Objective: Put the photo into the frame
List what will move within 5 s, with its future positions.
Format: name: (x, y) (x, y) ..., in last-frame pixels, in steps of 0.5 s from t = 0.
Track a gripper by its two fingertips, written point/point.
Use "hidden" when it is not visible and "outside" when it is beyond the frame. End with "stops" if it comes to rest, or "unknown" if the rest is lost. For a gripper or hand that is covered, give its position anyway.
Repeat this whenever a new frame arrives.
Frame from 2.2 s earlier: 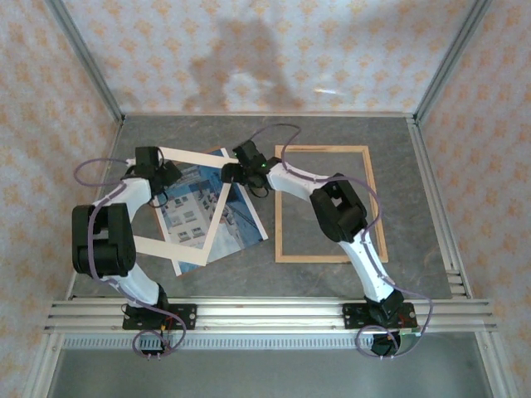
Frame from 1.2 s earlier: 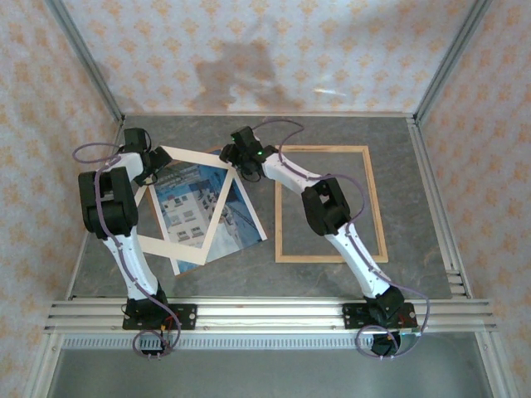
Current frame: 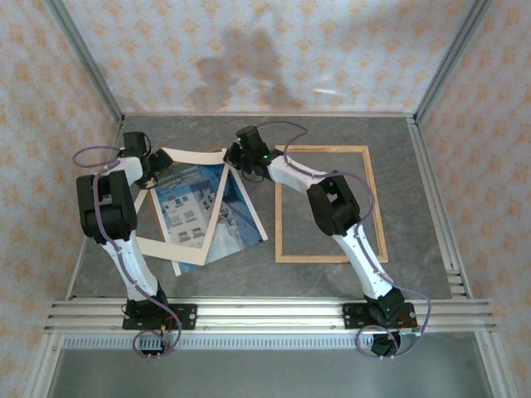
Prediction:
cream mat border: (178, 203) (231, 203) (284, 204) (327, 203) stops
robot's left gripper: (147, 178)/(165, 162) (154, 158)/(169, 140) (201, 173)/(219, 160) (206, 179)/(227, 169) (208, 182)/(230, 172) (209, 183)/(230, 173) (210, 183)/(232, 174) (211, 184)/(232, 175) (210, 183)/(232, 174) (205, 185)/(229, 177) (171, 192)/(195, 179)
robot's right gripper: (226, 158)/(226, 158) (264, 143)/(264, 143) (334, 144)/(335, 144) (353, 142)/(353, 142) (355, 142)/(355, 142) (355, 143)/(355, 143) (354, 141)/(354, 141) (352, 143)/(354, 144) (353, 145)/(365, 150) (357, 148)/(372, 154) (284, 164)/(307, 164)

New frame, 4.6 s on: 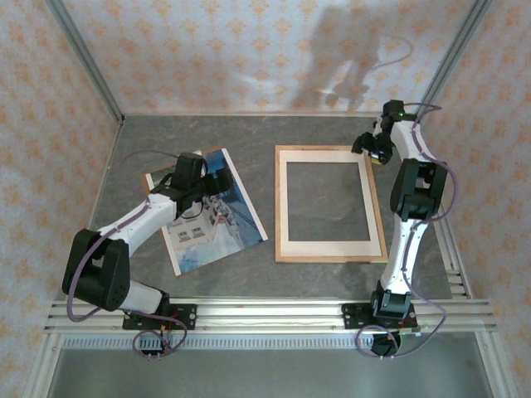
blue and white photo: (203, 208) (203, 208) (203, 208) (205, 207) (207, 204) (207, 201) (206, 199) (206, 199) (208, 201) (274, 187) (356, 169)
robot's left gripper: (202, 185)/(227, 177) (169, 197)/(193, 184) (162, 214)/(185, 200) (164, 219)/(187, 204) (170, 214)/(191, 199) (171, 213)/(191, 199) (171, 213)/(191, 199) (171, 213)/(192, 199) (172, 213)/(192, 199) (174, 209)/(194, 193) (183, 188)/(202, 173)
robot's right gripper: (355, 153)/(371, 159) (261, 174)/(284, 172) (235, 201)/(257, 198) (228, 193)/(249, 192) (228, 190)/(248, 192) (225, 186)/(244, 189) (222, 181)/(241, 185) (219, 174)/(236, 180) (227, 176)/(235, 179) (247, 177)/(247, 177) (374, 134)/(374, 134)

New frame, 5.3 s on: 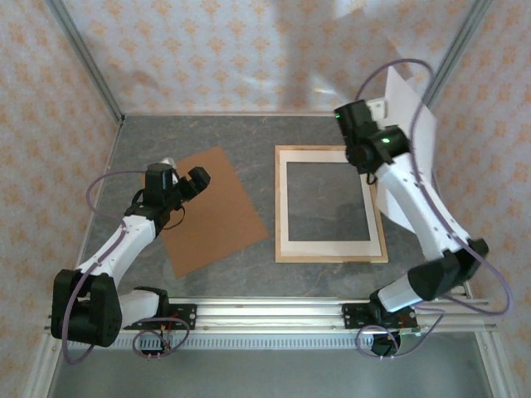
blue and white photo: (406, 158) (364, 199) (340, 203) (337, 201) (334, 200) (329, 199) stops
robot's left gripper: (186, 190)/(205, 175) (187, 192)/(206, 177) (188, 193)/(207, 178) (189, 194)/(208, 179) (189, 195)/(209, 180) (189, 195)/(209, 180) (197, 197)/(217, 183) (223, 205)/(244, 196) stops
robot's right gripper: (387, 138)/(387, 138) (324, 186)/(324, 186) (300, 184)/(300, 184) (301, 183)/(301, 182) (297, 185)/(303, 183) (287, 191)/(306, 185) (291, 194)/(314, 191) (349, 220)/(375, 232) (350, 233)/(374, 246) (349, 230)/(373, 243) (338, 232)/(362, 242)

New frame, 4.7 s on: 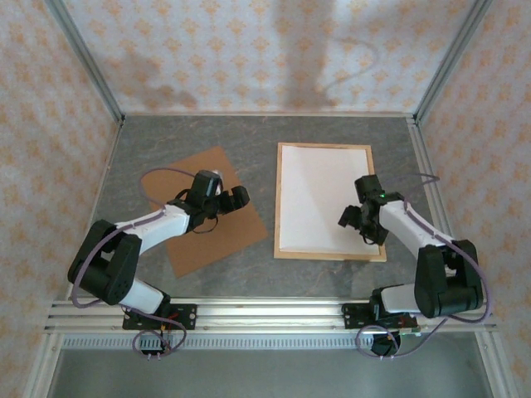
brown backing board: (201, 208) (201, 208) (201, 208) (201, 208) (201, 208) (202, 208) (203, 207) (203, 206) (200, 200) (197, 195) (197, 195)
robot's left gripper: (224, 205)/(245, 196) (226, 203)/(248, 195) (219, 203)/(243, 195) (176, 197)/(200, 183) (142, 214)/(162, 194) (154, 215)/(173, 197) (158, 212)/(177, 195) stops
robot's right gripper: (347, 225)/(372, 237) (338, 236)/(362, 247) (336, 225)/(361, 234) (264, 209)/(286, 207) (228, 190)/(251, 188) (225, 191)/(247, 189) (227, 188)/(246, 189) (233, 185)/(245, 189) (229, 171)/(237, 175) (226, 160)/(233, 166) (226, 155)/(234, 167)

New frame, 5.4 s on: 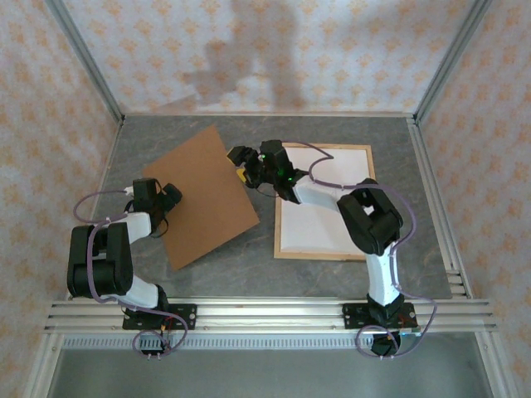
blue and white photo: (327, 200) (327, 200) (327, 200) (327, 200) (327, 200) (327, 200) (327, 200) (325, 200) (313, 203) (301, 205) (282, 209)
brown backing board: (197, 197) (202, 201) (213, 201) (262, 193) (316, 185) (323, 184) (324, 181) (321, 182) (310, 188) (299, 194) (280, 202)
wooden picture frame: (327, 201) (327, 201) (327, 201) (327, 201) (327, 201) (327, 201) (327, 201) (325, 201) (313, 203) (301, 206) (281, 210)
robot's left gripper: (156, 211)/(174, 193) (157, 210)/(175, 193) (166, 209)/(183, 192) (170, 206)/(186, 189) (188, 198)/(207, 183) (198, 198)/(215, 183) (199, 197)/(217, 183) (200, 198)/(218, 183) (203, 199)/(220, 184) (204, 199)/(221, 184) (203, 203)/(220, 189)
robot's right gripper: (226, 158)/(235, 172) (227, 170)/(234, 178) (237, 195)/(239, 196) (282, 181)/(283, 181) (344, 175)/(344, 175) (351, 169)/(352, 170) (352, 165)/(352, 166) (350, 164)/(350, 164) (346, 169)/(346, 170) (336, 182)/(336, 182) (308, 192)/(309, 194)

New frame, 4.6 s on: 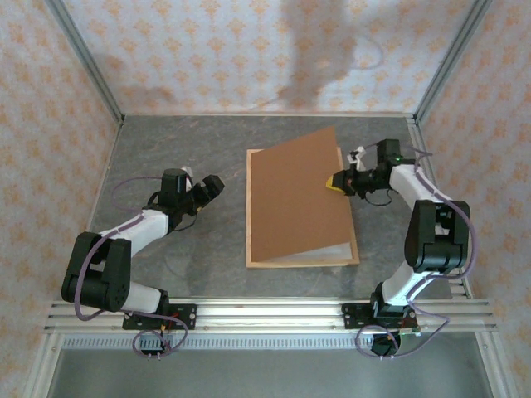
blue and white photo: (298, 206) (276, 210) (275, 210) hidden hidden hidden hidden hidden hidden hidden hidden
brown backing board: (296, 196) (275, 204) (275, 208) (275, 211) (275, 211) (275, 211) (275, 211) (273, 211) stops
wooden picture frame: (298, 206) (275, 211) (275, 211) (275, 211) (275, 211) (275, 211) (275, 211) (273, 211) stops
robot's left gripper: (204, 199)/(221, 184) (202, 203)/(220, 189) (202, 197)/(222, 184) (206, 196)/(227, 184) (215, 193)/(236, 184) (217, 196)/(238, 188) (218, 197)/(240, 188) (219, 197)/(240, 188) (219, 197)/(240, 188) (219, 196)/(241, 188) (215, 205)/(238, 196)
robot's right gripper: (327, 186)/(328, 186) (305, 194)/(310, 198) (305, 199)/(317, 205) (312, 199)/(328, 204) (319, 193)/(334, 196) (323, 195)/(336, 197) (321, 197)/(334, 198) (316, 199)/(329, 201) (310, 199)/(323, 201) (328, 210)/(345, 214) (330, 232)/(344, 236)

